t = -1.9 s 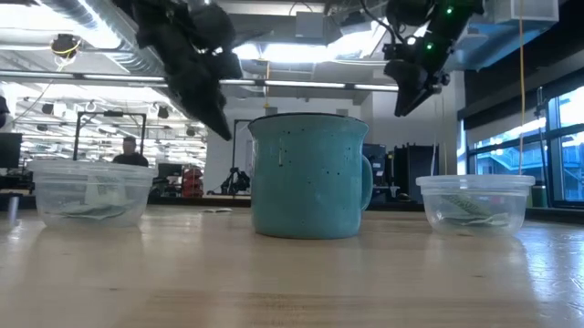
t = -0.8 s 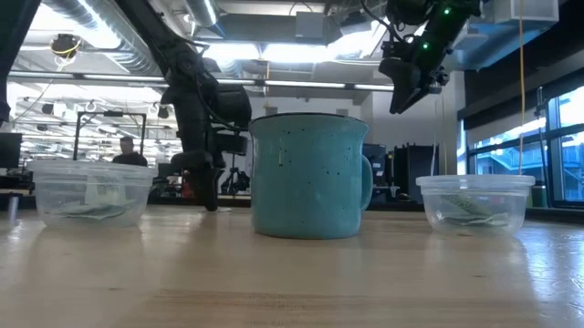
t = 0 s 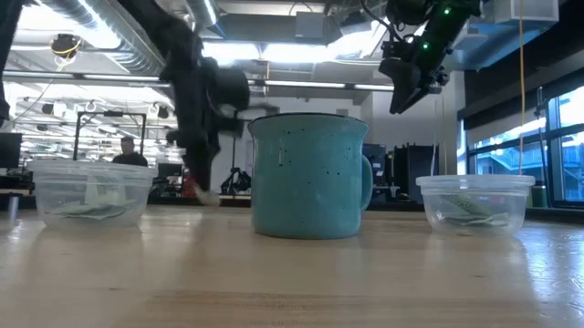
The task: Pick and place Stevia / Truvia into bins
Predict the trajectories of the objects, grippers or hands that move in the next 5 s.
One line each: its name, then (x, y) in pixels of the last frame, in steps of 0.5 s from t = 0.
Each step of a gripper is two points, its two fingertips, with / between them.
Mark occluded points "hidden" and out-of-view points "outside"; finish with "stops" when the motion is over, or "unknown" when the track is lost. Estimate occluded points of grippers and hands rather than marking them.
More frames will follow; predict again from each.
pale green sweetener packet: (207, 196) (188, 125) (149, 125) (131, 136) (115, 148) (107, 164) (105, 181) (103, 199) stops
robot's left gripper: (205, 196)/(205, 196) (186, 118)/(185, 118) (139, 117)/(139, 117) (125, 121)/(125, 121) (109, 136)/(108, 136) (104, 147)/(101, 146) (114, 155)/(107, 154) (122, 143)/(110, 140) (187, 96)/(182, 92) (200, 110)/(196, 106) (198, 129)/(194, 126)
robot's right gripper: (392, 113)/(398, 113) (391, 113)/(398, 113) (392, 113)/(398, 113) (391, 113)/(398, 113) (391, 113)/(398, 113) (391, 113)/(398, 113) (391, 113)/(398, 113) (377, 107)/(383, 109) (345, 104)/(349, 105) (327, 156)/(328, 156) (323, 189)/(324, 189)

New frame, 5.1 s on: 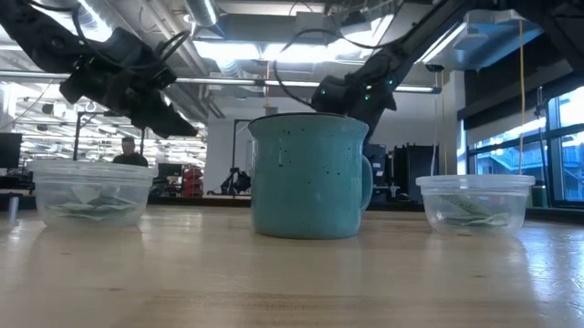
green and white sweetener packet: hidden hidden hidden hidden hidden hidden (383, 136) (458, 161) (489, 188) (484, 207) (481, 210)
robot's left gripper: (196, 132)/(193, 129) (196, 133)/(193, 130) (196, 133)/(193, 130) (196, 134)/(192, 131) (196, 134)/(192, 131) (195, 136)/(191, 132) (201, 122)/(198, 118) (191, 65)/(186, 60) (189, 55)/(185, 51) stops
robot's right gripper: (324, 195)/(324, 195) (326, 204)/(326, 204) (326, 210)/(327, 209) (330, 227)/(331, 226) (332, 227)/(332, 227) (328, 201)/(328, 201) (384, 138)/(384, 138) (448, 128)/(448, 128) (500, 191)/(500, 191) (498, 191)/(496, 191) (406, 119)/(404, 122)

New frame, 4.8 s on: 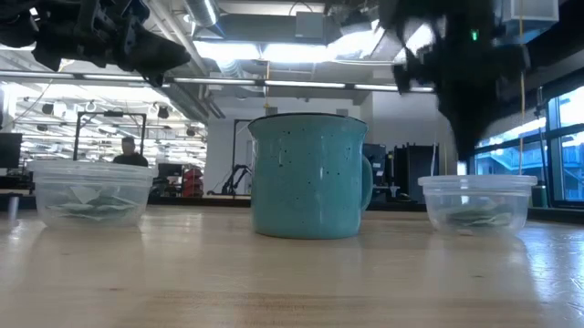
robot's left gripper: (188, 56)/(183, 50) (179, 45)/(174, 36) (166, 47)/(165, 40) (160, 62)/(158, 54) (160, 65)/(159, 58) (163, 80)/(162, 73) (163, 94)/(162, 87) stops
robot's right gripper: (468, 166)/(467, 166) (379, 59)/(375, 64) (398, 52)/(396, 57) (428, 54)/(425, 60) (455, 46)/(450, 52) (467, 48)/(462, 54) (455, 63)/(451, 68) (444, 88)/(444, 91) (443, 101)/(443, 104) stops

